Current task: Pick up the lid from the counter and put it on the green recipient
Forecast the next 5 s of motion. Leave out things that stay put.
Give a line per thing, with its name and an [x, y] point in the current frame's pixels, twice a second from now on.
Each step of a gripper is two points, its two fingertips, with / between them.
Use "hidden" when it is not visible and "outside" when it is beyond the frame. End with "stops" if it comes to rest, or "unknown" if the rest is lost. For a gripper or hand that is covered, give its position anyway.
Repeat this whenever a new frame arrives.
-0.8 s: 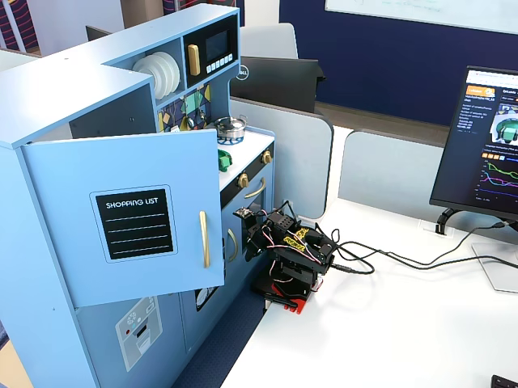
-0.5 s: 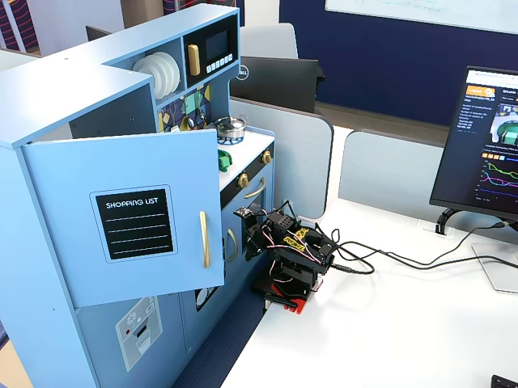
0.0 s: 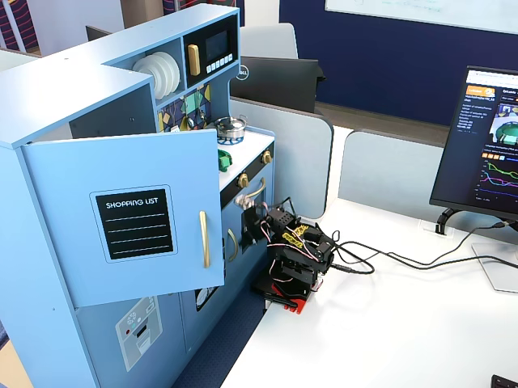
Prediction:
green pot: [209, 158] [209, 158] [209, 158] [209, 158] [209, 157] [208, 157] [208, 156] [207, 153] [203, 147] [193, 136] [179, 138]
black robot gripper: [242, 253]/[244, 251] [232, 176]/[235, 180] [226, 168]/[238, 169] [217, 168]/[234, 164] [213, 167]/[229, 162] [209, 165]/[224, 160] [209, 164]/[220, 159] [211, 160]/[217, 158] [210, 153]/[214, 152] [203, 142]/[207, 141] [192, 145]/[196, 143]

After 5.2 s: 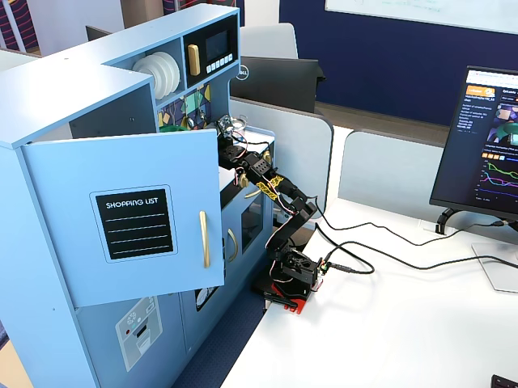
black robot gripper: [188, 148]/[192, 146] [188, 156]/[192, 154] [186, 171]/[190, 169] [186, 176]/[192, 173] [184, 178]/[195, 172] [184, 176]/[195, 169] [186, 168]/[198, 163] [200, 169]/[210, 165] [214, 204]/[223, 201] [231, 240]/[237, 239] [246, 263]/[248, 262]

